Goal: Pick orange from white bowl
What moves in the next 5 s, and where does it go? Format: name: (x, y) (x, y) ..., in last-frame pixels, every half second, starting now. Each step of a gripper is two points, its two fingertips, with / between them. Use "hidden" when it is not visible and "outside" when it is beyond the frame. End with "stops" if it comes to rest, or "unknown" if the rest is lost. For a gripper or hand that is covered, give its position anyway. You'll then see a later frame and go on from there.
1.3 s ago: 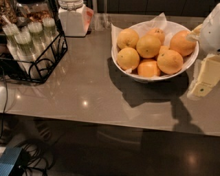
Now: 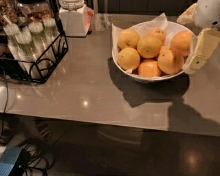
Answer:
robot gripper: (178, 21)/(187, 70) (188, 11)/(198, 57) (193, 6)/(201, 51) (194, 6)/(199, 51) (193, 11)/(195, 53) (191, 16)/(191, 55) (185, 20)/(186, 55) (179, 27)/(181, 55) (178, 33)/(181, 54) (178, 33)/(180, 53) (178, 33)/(179, 52)

